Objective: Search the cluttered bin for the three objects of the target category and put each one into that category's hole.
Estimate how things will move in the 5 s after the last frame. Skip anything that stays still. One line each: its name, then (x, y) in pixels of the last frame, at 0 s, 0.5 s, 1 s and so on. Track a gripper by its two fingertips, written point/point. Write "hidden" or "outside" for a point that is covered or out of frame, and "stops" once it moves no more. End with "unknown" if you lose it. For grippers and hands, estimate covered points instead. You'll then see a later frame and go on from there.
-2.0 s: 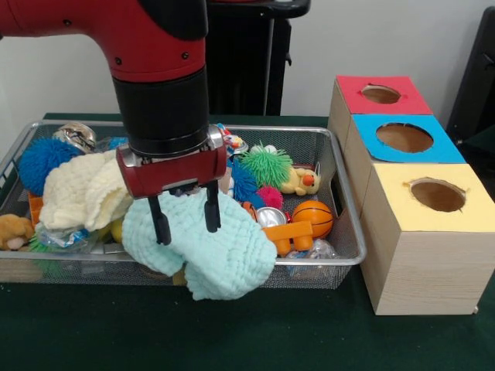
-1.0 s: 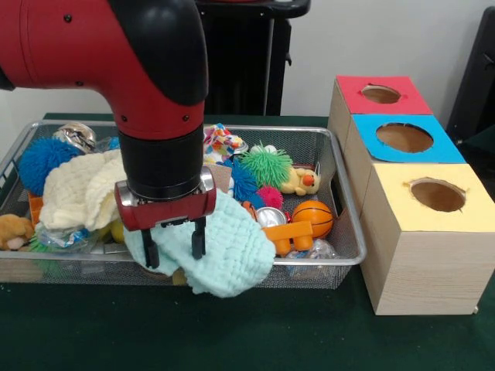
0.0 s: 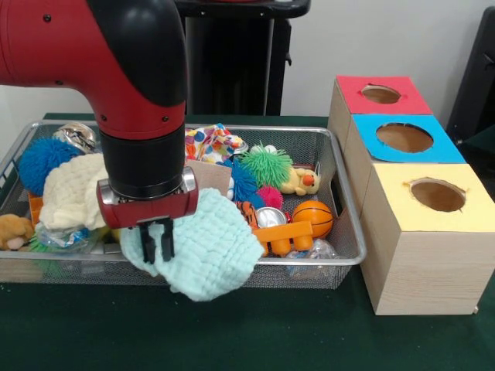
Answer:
mint green cloth: (194, 241) (191, 243) (178, 242) (138, 235) (76, 220) (53, 213) (53, 214) (50, 204) (51, 195) stops
gripper: (162, 262)/(150, 265) (154, 265)/(154, 265) (146, 259)/(146, 259) (99, 211)/(99, 211) (27, 168)/(27, 168) (11, 164)/(11, 164) (10, 170)/(10, 170) (14, 147)/(14, 147) (21, 134)/(21, 134) (31, 133)/(31, 133) (27, 137)/(27, 137)

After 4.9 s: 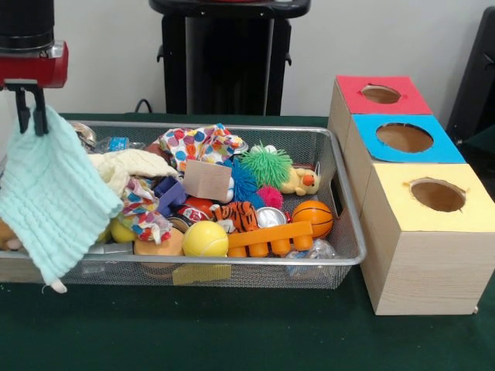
mint green cloth: (55, 194) (52, 193) (46, 163) (43, 147) (43, 145) (44, 145) (44, 145) (44, 148) (47, 177) (47, 174) (47, 172)
gripper: (29, 136)/(29, 136) (22, 131)/(22, 131) (25, 105)/(25, 105) (25, 88)/(25, 88) (26, 87)/(26, 87) (27, 88)/(27, 88) (28, 88)/(28, 88) (29, 88)/(29, 88) (45, 89)/(12, 88) (47, 90)/(12, 88) (80, 97)/(45, 96)

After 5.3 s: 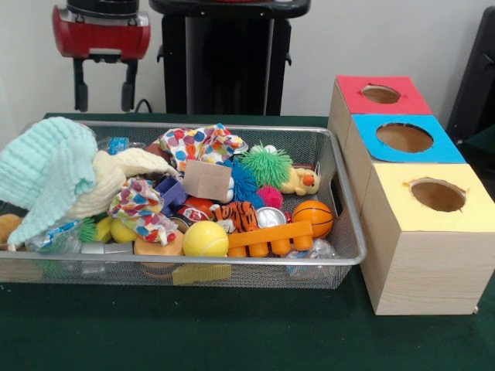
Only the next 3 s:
gripper: (123, 113)/(90, 114) (123, 122)/(90, 123) (124, 133)/(91, 134) (154, 149)/(124, 152) (174, 153)/(146, 157) (168, 159)/(141, 162) (174, 176)/(147, 180)

